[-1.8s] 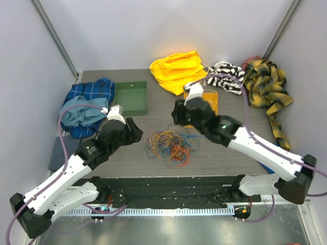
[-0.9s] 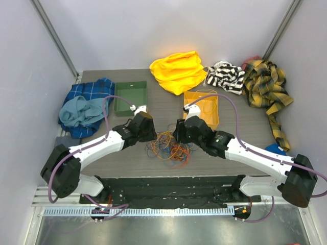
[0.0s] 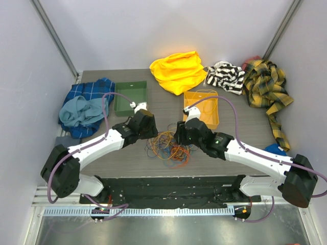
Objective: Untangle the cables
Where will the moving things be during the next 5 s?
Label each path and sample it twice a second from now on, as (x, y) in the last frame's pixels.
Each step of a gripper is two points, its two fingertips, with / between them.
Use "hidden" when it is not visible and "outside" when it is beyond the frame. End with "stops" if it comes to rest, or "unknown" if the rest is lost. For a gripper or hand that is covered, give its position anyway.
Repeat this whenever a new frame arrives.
yellow cable: (166, 144) (166, 144) (165, 143) (157, 106) (159, 95) (164, 82) (200, 79) (196, 72) (211, 80) (213, 82) (210, 82)
robot's left gripper: (148, 133)/(157, 132) (149, 138)/(154, 137) (150, 132)/(150, 132) (143, 78)/(144, 78) (151, 60)/(151, 60) (155, 62)/(155, 62) (177, 55)/(178, 55) (197, 47)/(197, 47) (202, 46)/(202, 46) (203, 44)/(204, 44) (203, 50)/(203, 50)
robot's right gripper: (175, 136)/(181, 134) (176, 137)/(182, 136) (177, 138)/(184, 136) (174, 134)/(181, 133) (161, 137)/(170, 133) (156, 135)/(165, 131) (187, 125)/(196, 123) (195, 132)/(206, 129) (201, 132)/(212, 129) (205, 132)/(216, 129) (206, 131)/(217, 128)

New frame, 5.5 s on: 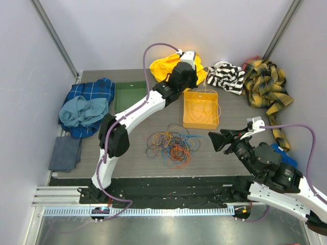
yellow cable: (209, 101) (207, 106) (205, 107) stops
light blue cable: (167, 150) (167, 150) (167, 150) (167, 150) (167, 150) (167, 150) (154, 149) (152, 147) stops
light blue cable: (171, 153) (171, 153) (171, 153) (171, 153) (171, 153) (171, 153) (158, 152) stops
light blue cable: (184, 141) (184, 141) (184, 141) (184, 141) (184, 141) (184, 141) (175, 140) stops
multicoloured cable tangle: (172, 146) (172, 146) (172, 146) (172, 146) (172, 146) (171, 146) (159, 143) stops
robot's left gripper: (196, 77)/(197, 77) (195, 87)/(196, 88) (182, 93)/(200, 95) (142, 113)/(160, 111) (137, 130)/(155, 128) (128, 134)/(145, 131) (119, 135)/(137, 131) (125, 134)/(142, 131) (136, 128)/(147, 125) (140, 128)/(151, 126) (141, 131)/(152, 129)
robot's right gripper: (209, 132)/(220, 129) (208, 132)/(220, 129) (206, 132)/(218, 129) (191, 140)/(202, 137) (178, 148)/(189, 145) (168, 149)/(173, 147) (141, 144)/(149, 140) (155, 137)/(166, 133) (164, 148)/(175, 143) (166, 149)/(177, 144) (167, 149)/(179, 144)

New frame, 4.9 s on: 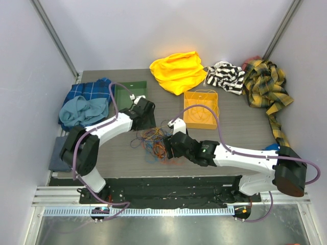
light blue cable: (152, 147) (152, 147) (152, 147) (152, 147) (152, 147) (151, 143) (141, 101) (132, 73) (124, 62) (126, 70) (130, 82)
robot's left gripper: (141, 128)/(152, 126) (139, 128)/(151, 126) (144, 136)/(154, 135) (146, 147)/(154, 146) (149, 147)/(155, 146) (151, 144)/(151, 144) (141, 89)/(141, 88) (130, 55)/(130, 55) (118, 41)/(119, 41) (121, 45)/(121, 45) (116, 55)/(117, 55)
robot's right gripper: (166, 149)/(178, 144) (169, 149)/(180, 144) (169, 148)/(181, 143) (169, 148)/(181, 143) (170, 148)/(182, 143) (171, 148)/(182, 144) (172, 145)/(183, 141) (173, 143)/(185, 139) (180, 141)/(191, 137) (185, 140)/(198, 136) (187, 140)/(199, 136)

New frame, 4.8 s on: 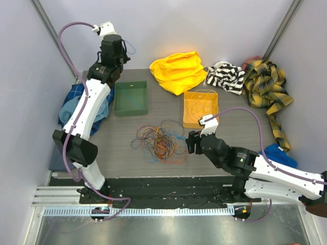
light blue cable: (129, 79) (131, 88) (131, 100) hidden (131, 100) stops
light blue cable: (157, 150) (157, 150) (157, 150) (157, 150) (157, 150) (157, 150) (157, 150) (158, 150) (162, 141) (168, 128) (169, 123)
light blue cable: (174, 140) (174, 140) (174, 140) (174, 140) (174, 140) (174, 140) (174, 140) (174, 140) (177, 141) (181, 141) (181, 141)
robot's left gripper: (120, 53)/(120, 53) (122, 67)/(122, 67) (113, 83)/(130, 76) (141, 127)/(157, 126) (133, 142)/(149, 140) (128, 146)/(143, 143) (126, 147)/(141, 144) (126, 147)/(142, 144) (127, 147)/(142, 144) (134, 141)/(150, 139) (150, 128)/(163, 134)
robot's right gripper: (187, 140)/(199, 136) (187, 140)/(199, 137) (188, 140)/(200, 136) (183, 142)/(195, 139) (175, 143)/(186, 141) (162, 130)/(172, 129) (163, 131)/(172, 131) (168, 134)/(174, 134) (172, 125)/(172, 125) (175, 88)/(175, 88) (173, 90)/(173, 90)

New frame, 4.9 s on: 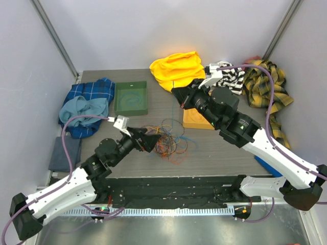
light blue cable: (169, 122) (169, 124) (168, 124) (148, 112) (137, 93) (135, 93) (131, 96) (131, 97) (131, 96) (129, 93) (129, 93)
robot's left gripper: (147, 129)/(160, 134) (158, 130)/(172, 138) (171, 131)/(172, 131) (146, 88)/(147, 88) (130, 57)/(131, 57) (129, 63)/(129, 63) (128, 67)/(128, 67) (132, 81)/(132, 81) (123, 78)/(139, 73) (138, 104)/(157, 103) (133, 126)/(151, 124)
robot's right gripper: (174, 89)/(174, 89) (171, 92)/(171, 92) (172, 93)/(172, 93) (177, 103)/(188, 102) (184, 114)/(194, 113) (187, 120)/(197, 120) (185, 125)/(196, 124) (186, 129)/(197, 128) (187, 129)/(197, 128) (189, 138)/(199, 138) (188, 147)/(197, 147)

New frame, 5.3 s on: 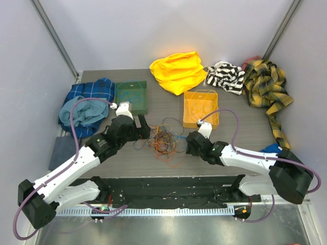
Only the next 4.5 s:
light blue cable: (181, 141) (181, 141) (181, 141) (181, 136) (180, 128) (178, 122) (176, 119) (175, 121) (162, 81) (144, 69)
robot's left gripper: (132, 130)/(149, 128) (132, 133)/(150, 130) (133, 135)/(150, 133) (133, 136)/(150, 134) (139, 133)/(155, 131) (157, 121)/(171, 126) (171, 117)/(184, 125) (181, 113)/(182, 113) (154, 57)/(155, 57) (127, 48)/(127, 48)
robot's right gripper: (188, 147)/(197, 148) (194, 147)/(203, 149) (194, 147)/(203, 149) (197, 144)/(197, 144) (194, 97)/(194, 97) (186, 96)/(186, 96) (180, 99)/(180, 99) (189, 99)/(189, 99) (190, 105)/(200, 106) (192, 111)/(202, 112)

